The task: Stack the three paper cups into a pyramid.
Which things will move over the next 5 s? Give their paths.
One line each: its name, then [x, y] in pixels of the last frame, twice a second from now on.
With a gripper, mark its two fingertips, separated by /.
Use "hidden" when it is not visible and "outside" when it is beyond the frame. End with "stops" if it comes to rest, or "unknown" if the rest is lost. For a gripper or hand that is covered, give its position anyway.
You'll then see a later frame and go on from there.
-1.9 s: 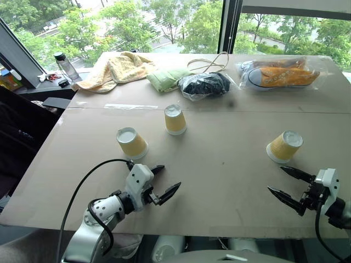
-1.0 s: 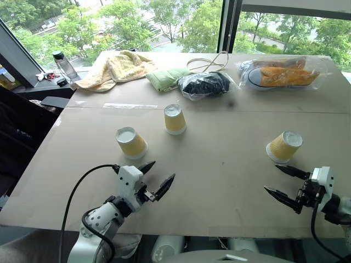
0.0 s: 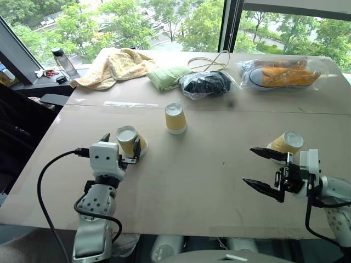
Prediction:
yellow paper cup: [132, 143] [140, 140] [168, 138] [200, 140] [198, 141] [196, 142] [195, 143] [211, 140] [225, 139] [227, 138] [229, 138]
left gripper: [110, 133]/[138, 136] [124, 128]/[148, 132] [157, 124]/[175, 133] [195, 124]/[208, 138] [195, 124]/[207, 139] [190, 124]/[204, 142] [192, 125]/[205, 141] [211, 123]/[223, 137] [223, 123]/[234, 139] [214, 124]/[228, 144] [195, 123]/[212, 145]
right gripper: [250, 149]/[242, 178] [251, 148]/[243, 176] [257, 147]/[247, 174] [261, 148]/[249, 173] [262, 147]/[249, 172] [261, 144]/[248, 169] [261, 142]/[248, 168] [262, 141]/[250, 166] [267, 139]/[252, 161] stops

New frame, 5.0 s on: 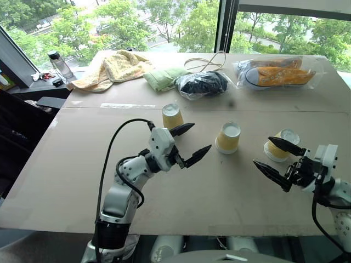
yellow paper cup: [175, 119] [175, 119] [176, 118] [177, 117] [195, 127] [201, 132] [203, 134] [205, 137] stops
left gripper: [195, 123]/[212, 145] [152, 112]/[174, 122] [162, 107]/[182, 117] [170, 103]/[185, 110] [192, 111]/[204, 119] [200, 111]/[212, 124] [203, 108]/[217, 126] [207, 106]/[221, 128] [206, 108]/[218, 133] [206, 113]/[215, 140] [206, 116]/[214, 145]
right gripper: [268, 138]/[253, 160] [263, 136]/[250, 159] [262, 136]/[249, 160] [261, 135]/[248, 159] [261, 136]/[248, 160] [268, 132]/[252, 155] [276, 127]/[257, 149] [285, 121]/[263, 142] [297, 120]/[273, 135] [296, 124]/[273, 135] [298, 126]/[275, 133]

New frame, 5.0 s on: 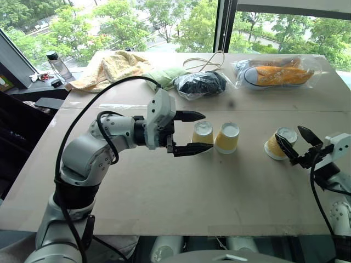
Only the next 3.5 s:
yellow paper cup: [280, 144] [281, 144] [283, 145] [258, 119] [226, 114] [220, 117] stops
left gripper: [206, 116]/[214, 145] [206, 117]/[214, 146] [207, 118]/[215, 146] [185, 123]/[196, 148] [173, 119]/[186, 143] [172, 117]/[186, 141] [174, 118]/[187, 142] [161, 147]/[176, 166]
right gripper: [298, 126]/[275, 133] [297, 128]/[277, 135] [296, 131]/[278, 137] [271, 101]/[254, 112] [235, 94]/[219, 107] [226, 97]/[212, 112] [228, 99]/[214, 118] [265, 132]/[251, 150]

